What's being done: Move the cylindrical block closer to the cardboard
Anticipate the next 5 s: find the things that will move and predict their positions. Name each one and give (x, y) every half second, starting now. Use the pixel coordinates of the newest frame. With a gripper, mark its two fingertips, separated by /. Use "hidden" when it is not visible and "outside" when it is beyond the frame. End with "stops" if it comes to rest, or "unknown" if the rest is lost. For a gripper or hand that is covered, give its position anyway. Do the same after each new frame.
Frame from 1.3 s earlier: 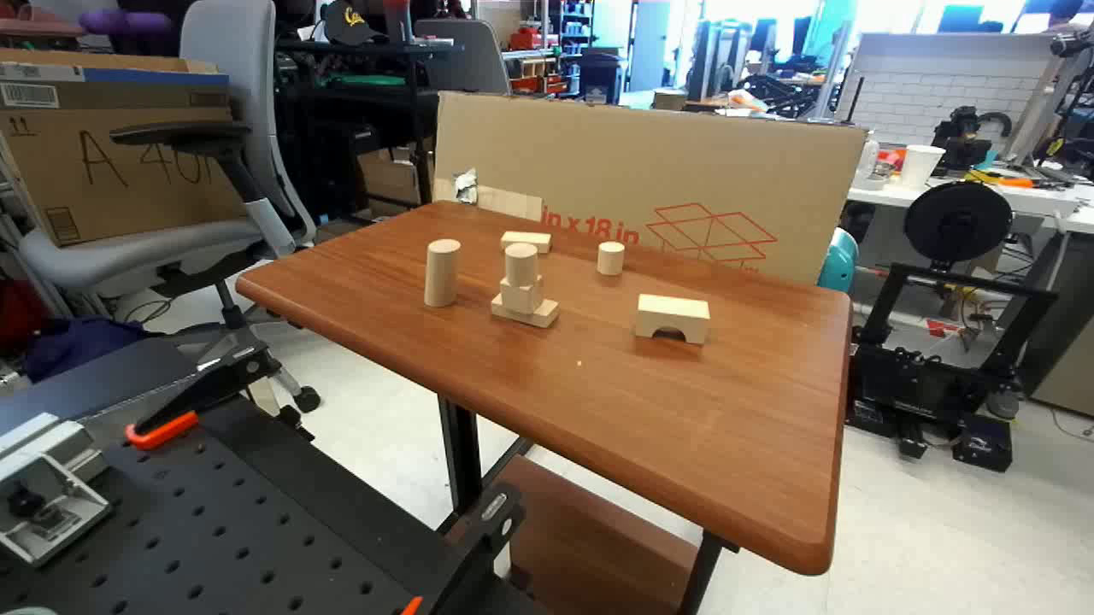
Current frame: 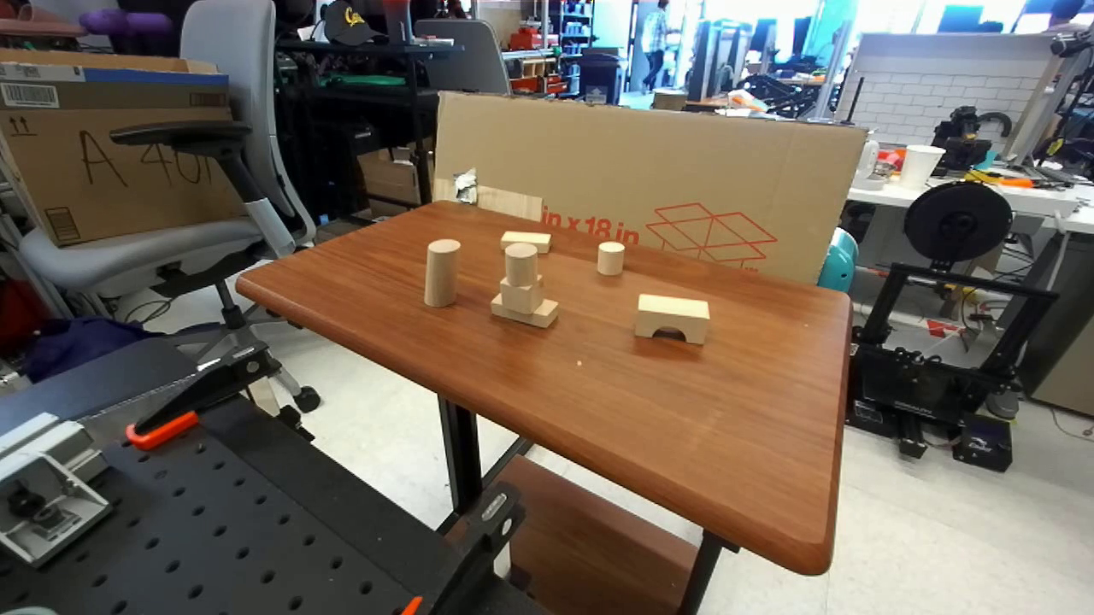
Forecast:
tall wooden cylinder block: (441, 273) (441, 273) (441, 273) (441, 273) (441, 273) (431, 273) (431, 273) (431, 271) (430, 240) (429, 195) (438, 211)
gripper: outside (448, 66)/(373, 79) (452, 128)/(380, 130) (463, 182)/(393, 179) (456, 235)/(390, 223) (458, 253)/(393, 236) (470, 259)/(402, 241) (449, 263)/(414, 253) (440, 230)/(415, 224) (440, 168)/(416, 166) (450, 197)/(428, 195)

